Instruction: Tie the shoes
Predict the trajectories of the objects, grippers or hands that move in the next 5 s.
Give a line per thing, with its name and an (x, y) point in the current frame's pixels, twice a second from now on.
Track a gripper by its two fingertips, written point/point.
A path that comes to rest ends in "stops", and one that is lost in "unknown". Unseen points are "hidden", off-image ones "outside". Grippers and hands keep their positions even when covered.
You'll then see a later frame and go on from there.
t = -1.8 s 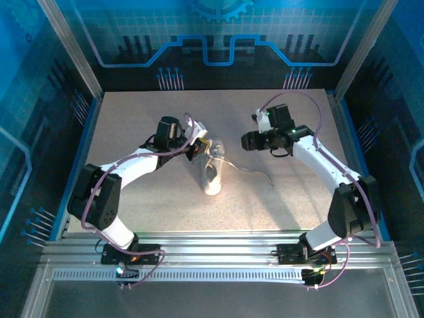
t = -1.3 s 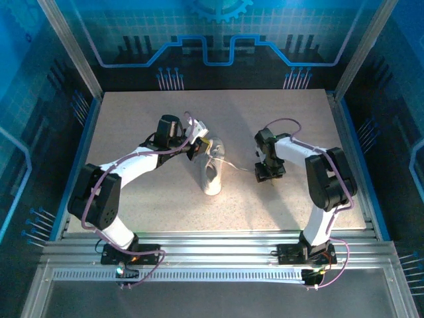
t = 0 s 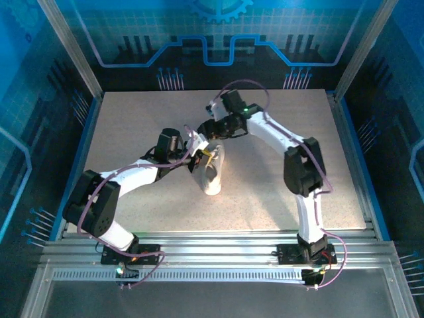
white shoelace: (210, 152) (209, 153) (209, 153) (209, 153) (208, 154) (207, 154) (207, 154) (207, 154) (215, 159) (220, 162) (219, 162)
robot's left gripper: (211, 155)/(212, 156) (209, 147)/(209, 148) (208, 147)/(209, 147) (208, 147)/(208, 147) (185, 140)/(191, 146) (177, 151)/(183, 157) (180, 159)/(185, 163) (178, 156)/(179, 156) (218, 169)/(218, 169) (230, 166)/(236, 172) (195, 150)/(203, 155)
robot's right gripper: (198, 137)/(207, 137) (210, 140)/(219, 140) (206, 142)/(214, 143) (207, 144)/(207, 144) stops

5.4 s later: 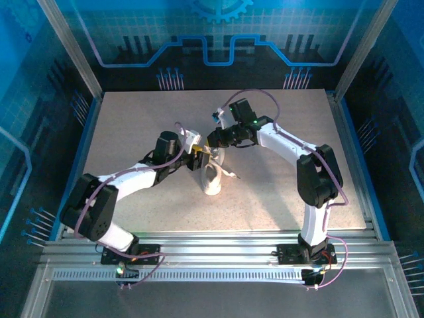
robot's left gripper: (201, 149)/(210, 155) (209, 151)/(209, 151) (206, 152)/(206, 152) (206, 150)/(206, 150) (204, 150)/(206, 150) (190, 150)/(196, 151) (195, 143)/(200, 150) (209, 154)/(211, 163) (210, 159)/(210, 160) (210, 158)/(210, 158) (210, 155)/(210, 155)
robot's right gripper: (207, 144)/(207, 144) (204, 145)/(208, 145) (211, 143)/(218, 144) (214, 154)/(220, 156) stops

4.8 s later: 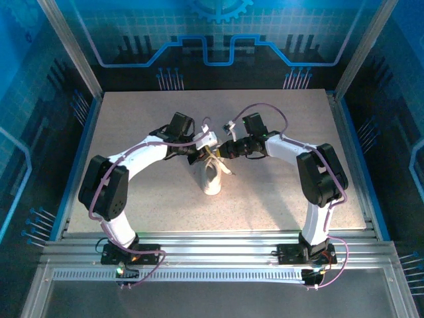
robot's right gripper: (217, 154)/(217, 154) (216, 152)/(216, 152) (212, 151)/(214, 151) (221, 148)/(224, 149) (224, 156)/(225, 157) (218, 156)/(219, 156) stops

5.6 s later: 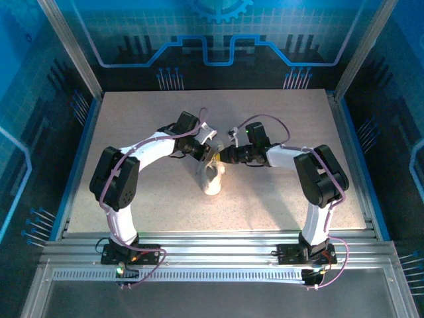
robot's left gripper: (210, 154)/(213, 156) (200, 143)/(206, 145) (211, 150)/(214, 149) (213, 155)/(214, 155) (215, 154)/(215, 154) (213, 153)/(215, 153) (213, 153)/(215, 151) (211, 153)/(214, 152) (209, 152)/(212, 150) (208, 151)/(212, 149) (211, 155)/(217, 151)

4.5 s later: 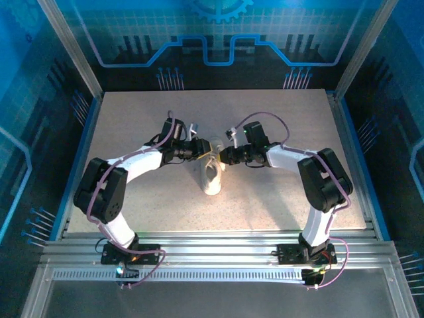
robot's left gripper: (208, 151)/(212, 149) (211, 155)/(217, 151) (211, 154)/(218, 150) (214, 154)/(220, 149) (212, 155)/(218, 150) (212, 156)/(219, 150) (215, 154)/(222, 149) (217, 153)/(221, 150) (212, 154)/(212, 154) (210, 153)/(210, 153) (212, 150)/(212, 150)
robot's right gripper: (218, 158)/(219, 158) (218, 160)/(218, 160) (219, 158)/(219, 158) (217, 160)/(217, 160) (217, 160)/(217, 160) (218, 159)/(218, 159) (217, 159)/(217, 159) (215, 160)/(216, 159) (210, 166)/(216, 160) (223, 155)/(227, 154) (221, 155)/(225, 156)

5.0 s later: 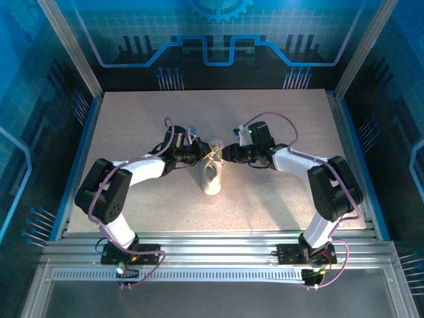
robot's left gripper: (212, 150)/(212, 150) (213, 150)/(213, 150) (213, 149)/(214, 149) (213, 148)/(213, 148) (212, 150)/(212, 150) (212, 153)/(213, 153) (209, 152)/(214, 148) (202, 139)/(207, 138) (200, 137)/(205, 136) (197, 149)/(201, 148) (198, 143)/(203, 140)
robot's right gripper: (221, 155)/(225, 156) (214, 156)/(218, 157) (212, 156)/(216, 157) (211, 155)/(216, 155) (215, 155)/(215, 155) (222, 153)/(222, 153) (223, 155)/(223, 155) (222, 154)/(222, 154) (220, 151)/(220, 151) stops

